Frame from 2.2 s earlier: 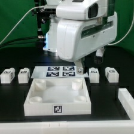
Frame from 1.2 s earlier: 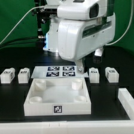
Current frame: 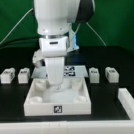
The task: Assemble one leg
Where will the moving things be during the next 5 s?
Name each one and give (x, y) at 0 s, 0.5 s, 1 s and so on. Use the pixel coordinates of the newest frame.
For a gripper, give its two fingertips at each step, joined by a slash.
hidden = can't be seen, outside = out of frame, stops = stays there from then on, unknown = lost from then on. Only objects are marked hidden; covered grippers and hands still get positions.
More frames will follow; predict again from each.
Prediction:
white square tabletop: (58, 96) (58, 96) (60, 98) (61, 99) (74, 102) (89, 105) (95, 106) stops
robot gripper: (58, 90)/(59, 77) (59, 89)/(60, 78) (61, 88)/(61, 81) (62, 86)/(62, 83) (73, 89)/(72, 87) (86, 93)/(85, 91) (91, 97)/(90, 90) (91, 101)/(88, 88) (92, 100)/(89, 86) (100, 91)/(103, 78) (110, 80)/(122, 70)

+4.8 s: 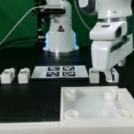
white table leg with markers: (112, 75) (112, 75) (112, 75) (112, 75) (112, 75) (112, 75) (112, 75) (114, 74) (113, 71) (111, 63) (111, 51)
robot gripper: (110, 82)/(121, 70) (110, 78)/(125, 70) (110, 74)/(130, 70) (107, 73)/(131, 71) (104, 72)/(127, 70) (104, 73)/(127, 72) (105, 75)/(127, 73) (110, 74)/(120, 74) (109, 71)/(119, 70) (106, 62)/(117, 61) (106, 49)/(121, 47)

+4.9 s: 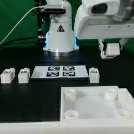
white table leg with markers: (110, 51) (116, 50) (122, 53) (124, 65) (125, 81) (124, 87) (123, 93) (125, 95) (123, 98) stops
robot gripper: (105, 50)/(120, 48) (110, 46)/(127, 44) (114, 47)/(132, 45) (114, 59)/(133, 56) (116, 75)/(133, 72) (115, 81)/(133, 78) (114, 87)/(133, 85) (116, 88)/(133, 86) (115, 92)/(133, 90) (112, 94)/(133, 91) (109, 95)/(133, 91)

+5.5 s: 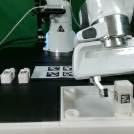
robot gripper: (107, 96)/(133, 92) (105, 94)/(133, 90) (103, 93)/(133, 89) (108, 92)/(133, 90) (115, 93)/(133, 91) (114, 91)/(132, 95) (116, 88)/(131, 100) (116, 88)/(131, 101) (112, 91)/(132, 98) (108, 95)/(133, 95) (109, 95)/(132, 96)

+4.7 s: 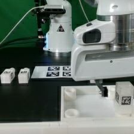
robot gripper: (106, 97)/(133, 94) (111, 94)/(131, 97) (117, 92)/(128, 100) (119, 89)/(130, 101) (119, 88)/(133, 100) (114, 92)/(133, 97) (110, 96)/(133, 96) (114, 97)/(132, 97) (115, 95)/(129, 101) (116, 94)/(125, 103) (115, 92)/(133, 106)

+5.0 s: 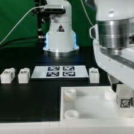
white table leg with markers: (124, 102) (124, 102) (124, 102) (125, 102) (124, 102) (124, 102) (124, 102) (124, 102) (124, 102) (122, 101) (119, 101)
robot gripper: (115, 92)/(133, 106) (112, 96)/(133, 103) (111, 100)/(133, 100) (115, 99)/(133, 100) (116, 96)/(129, 102) (115, 93)/(127, 105) (116, 90)/(128, 108) (112, 92)/(133, 104) (107, 97)/(133, 100) (106, 99)/(132, 100) (111, 98)/(129, 100)

